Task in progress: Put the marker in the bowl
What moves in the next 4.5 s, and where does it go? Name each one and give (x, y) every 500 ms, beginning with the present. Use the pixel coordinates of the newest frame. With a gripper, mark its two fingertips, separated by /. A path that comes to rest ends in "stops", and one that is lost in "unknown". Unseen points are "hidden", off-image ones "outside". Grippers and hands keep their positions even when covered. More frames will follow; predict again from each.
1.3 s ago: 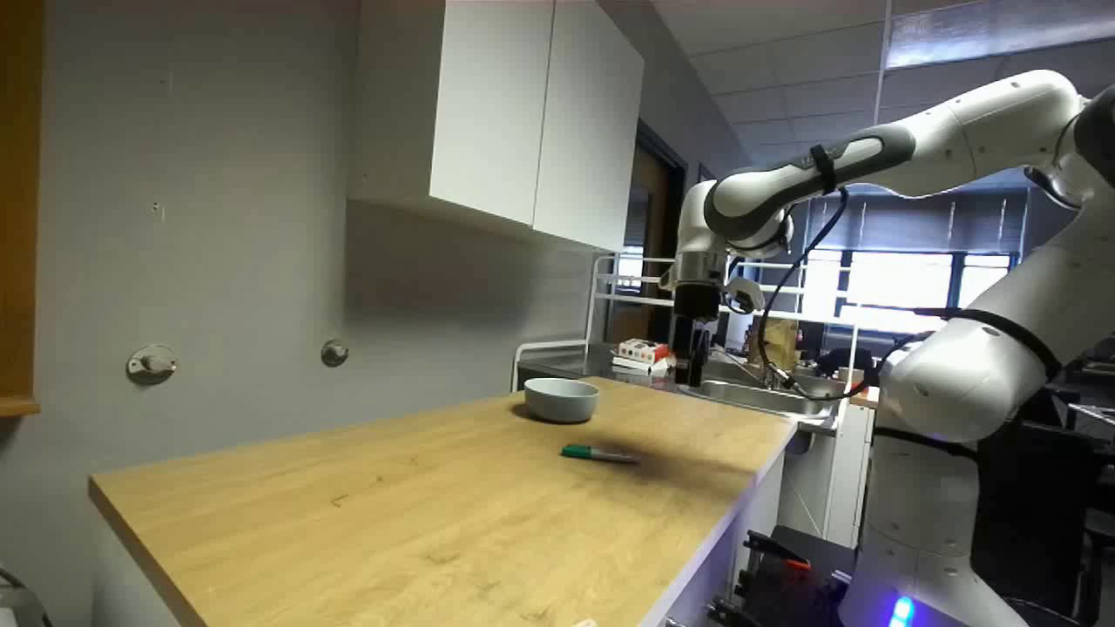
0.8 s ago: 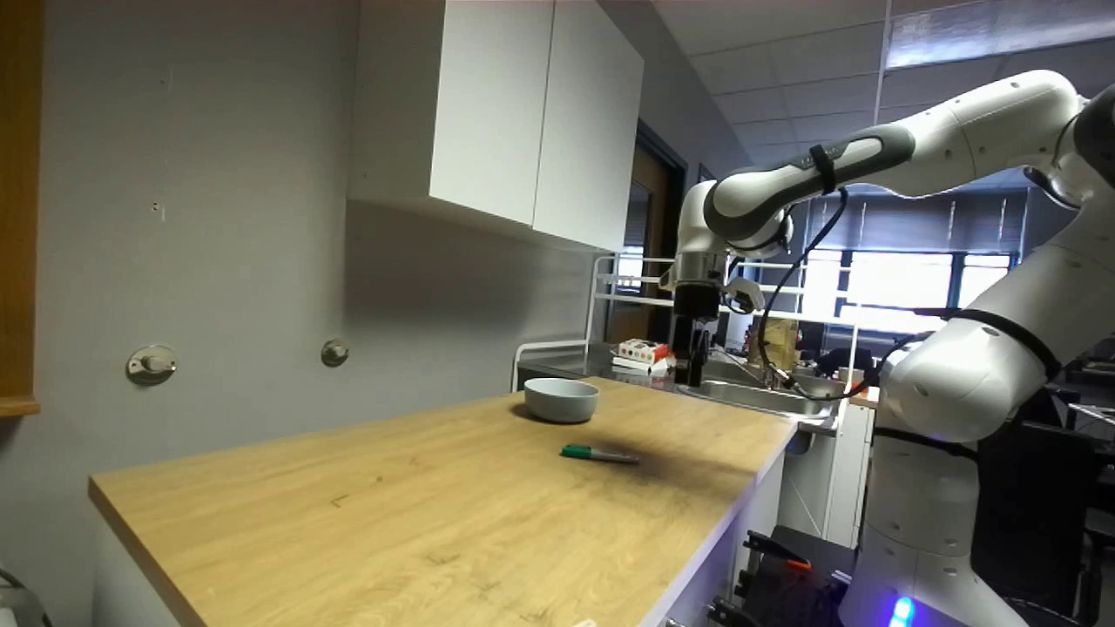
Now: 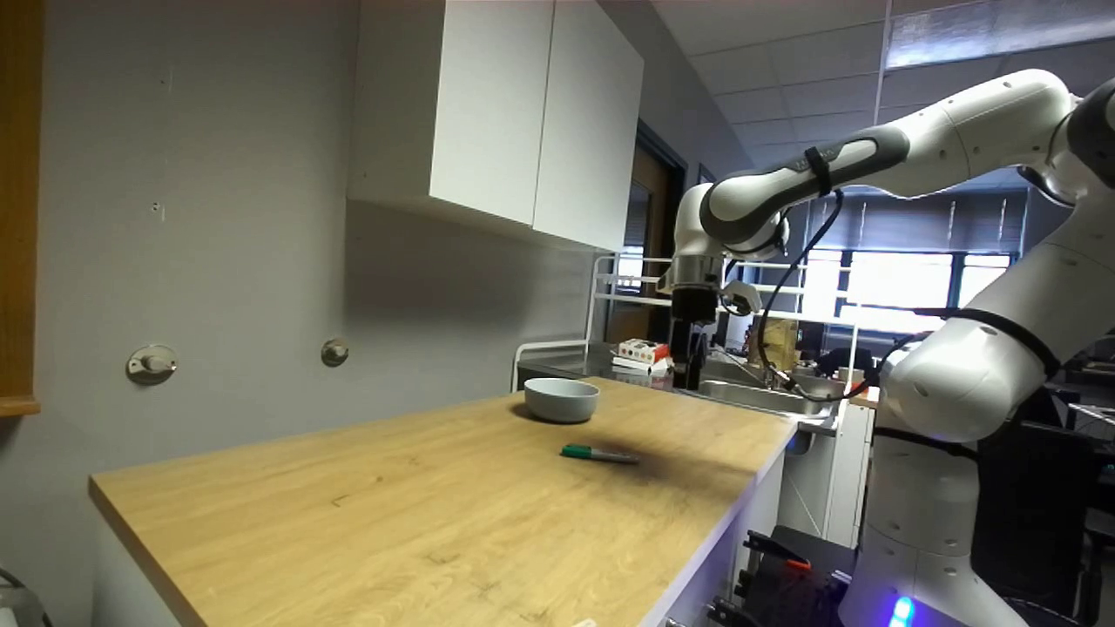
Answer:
green-capped marker: (599, 455) (599, 455) (599, 455) (599, 455) (599, 455) (595, 447) (571, 396) (568, 343) (571, 332) (560, 363)
gripper: (691, 388)/(680, 387) (659, 402)/(648, 407) (626, 433)/(616, 444) (615, 453)/(606, 465) (606, 455)/(602, 460) (600, 448)/(598, 452) (573, 397)/(568, 401) (569, 343)/(563, 346) (576, 331)/(570, 333) (565, 365)/(559, 367)

